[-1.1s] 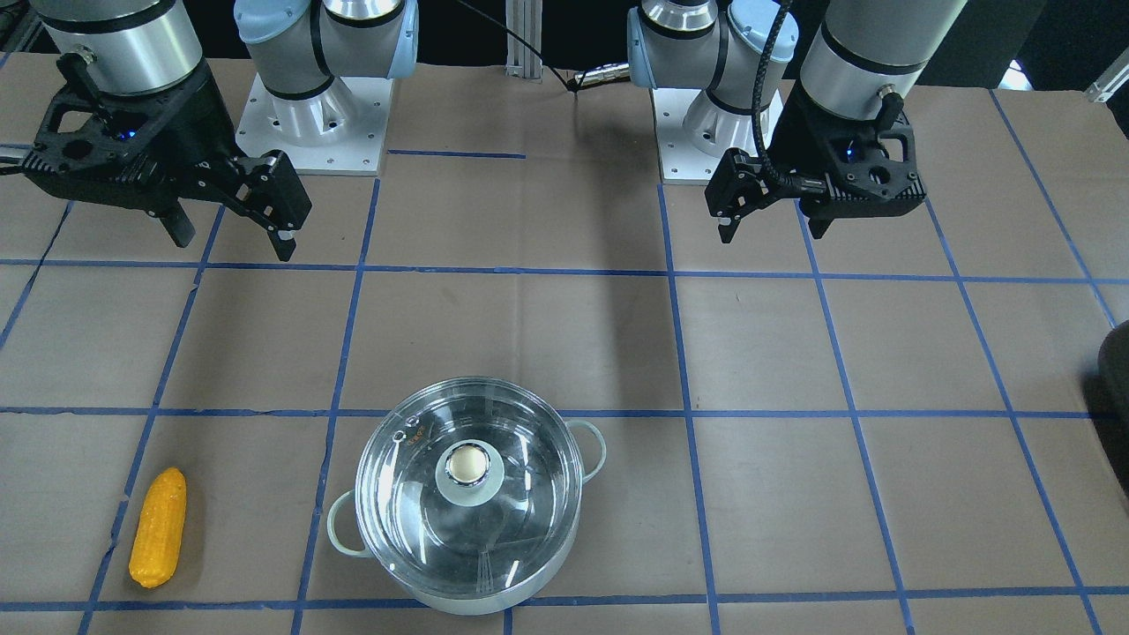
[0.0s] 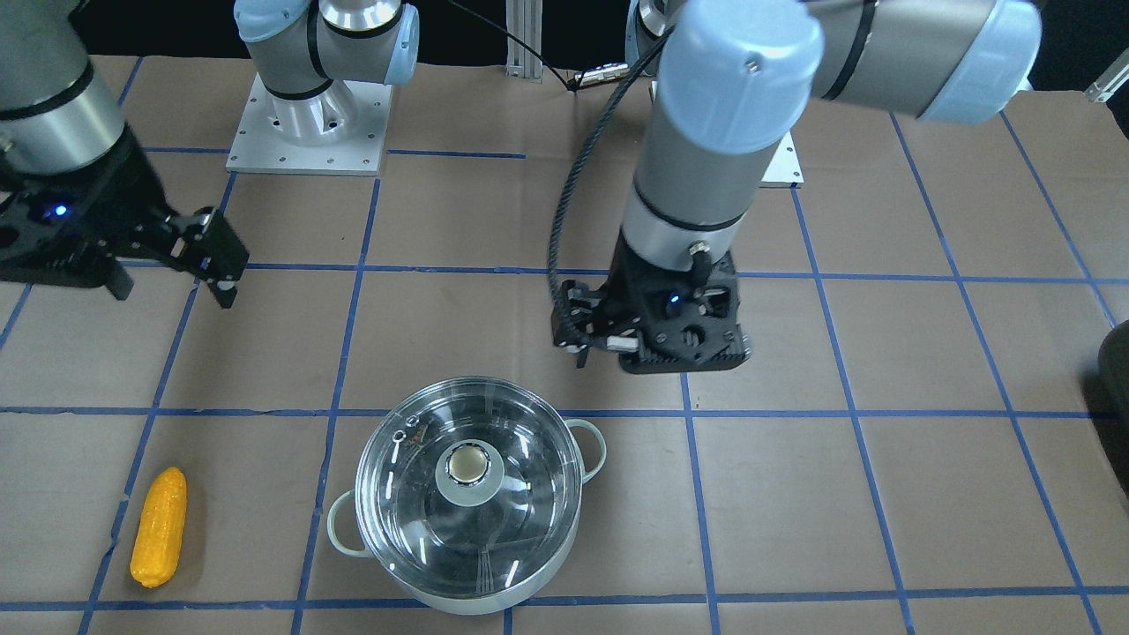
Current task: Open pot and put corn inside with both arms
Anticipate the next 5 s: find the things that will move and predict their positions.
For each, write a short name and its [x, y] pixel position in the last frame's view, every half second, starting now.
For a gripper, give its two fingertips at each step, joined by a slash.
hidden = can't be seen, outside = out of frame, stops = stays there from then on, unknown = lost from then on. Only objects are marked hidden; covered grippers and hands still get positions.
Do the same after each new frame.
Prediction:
glass pot lid: [468, 485] [468, 485] [468, 485] [464, 490] [460, 496] [636, 480] [811, 465] [833, 464] [804, 467] stops
yellow corn cob: [159, 527] [159, 527] [159, 527] [135, 508] [111, 489] [262, 488] [414, 487] [466, 497] [474, 508] stops
robot's left gripper: [678, 351]/[589, 356] [567, 441]/[479, 450] [511, 456]/[429, 467] [488, 459]/[431, 467] [482, 453]/[436, 458] [627, 440]/[578, 444] [873, 439]/[831, 440] [863, 444]/[829, 444] [831, 444]/[789, 444] [852, 402]/[783, 402] [876, 285]/[797, 284]
robot's right gripper: [224, 295]/[126, 286] [137, 440]/[43, 441] [173, 525]/[101, 531] [176, 526]/[144, 528] [132, 490]/[99, 490] [202, 444]/[163, 444] [429, 459]/[394, 460] [488, 487]/[457, 489] [487, 501]/[457, 502] [493, 478]/[419, 482] [414, 371]/[320, 370]

